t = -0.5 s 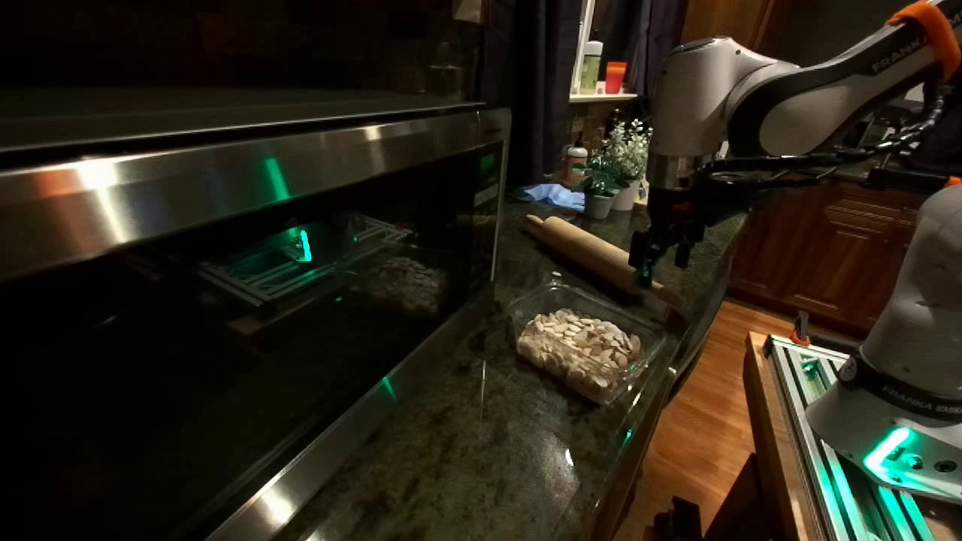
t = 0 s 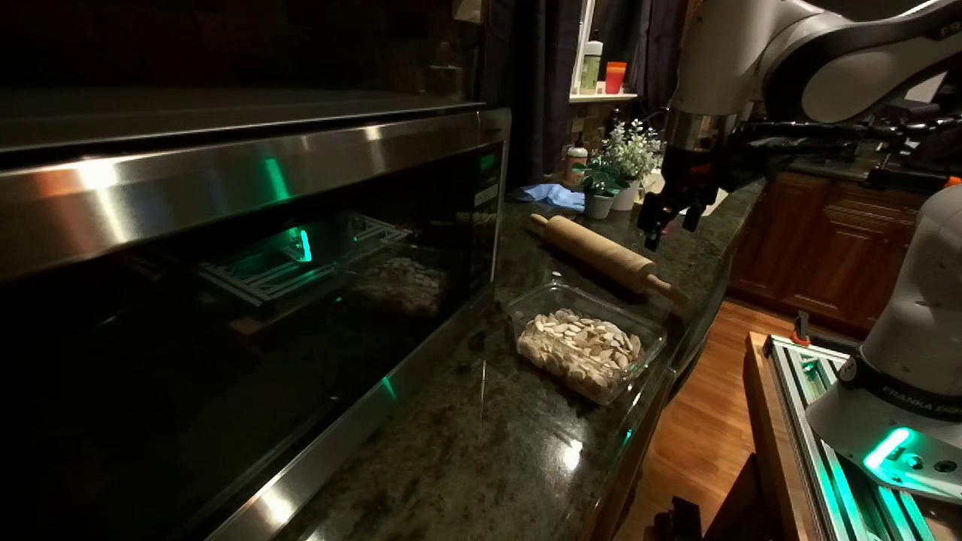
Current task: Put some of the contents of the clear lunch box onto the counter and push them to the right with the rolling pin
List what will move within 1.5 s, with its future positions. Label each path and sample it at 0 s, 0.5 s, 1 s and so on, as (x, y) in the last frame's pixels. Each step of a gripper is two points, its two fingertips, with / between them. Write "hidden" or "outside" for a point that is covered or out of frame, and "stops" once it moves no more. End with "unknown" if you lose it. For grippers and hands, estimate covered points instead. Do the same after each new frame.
gripper: (687, 229)/(652, 248) (688, 204)/(652, 219) (691, 191)/(653, 205) (692, 188)/(654, 201)

